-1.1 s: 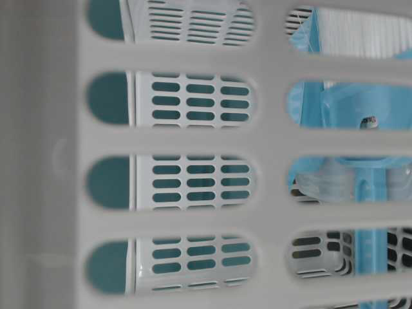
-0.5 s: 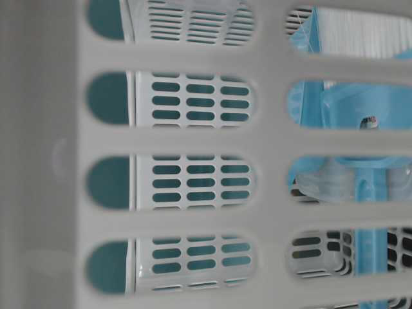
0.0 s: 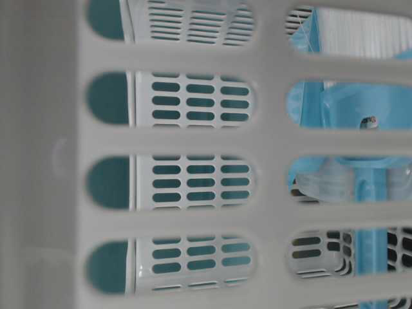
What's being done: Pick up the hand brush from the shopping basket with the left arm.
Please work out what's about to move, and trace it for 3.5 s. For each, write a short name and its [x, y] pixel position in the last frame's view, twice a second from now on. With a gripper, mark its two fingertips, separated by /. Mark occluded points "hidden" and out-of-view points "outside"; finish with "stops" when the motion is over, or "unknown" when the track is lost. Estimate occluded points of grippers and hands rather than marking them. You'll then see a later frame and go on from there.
left gripper: outside [223, 203]/[227, 224] [349, 226]/[362, 247] [404, 237]/[403, 272] [409, 240]/[404, 285] [409, 241]/[403, 288] outside outside

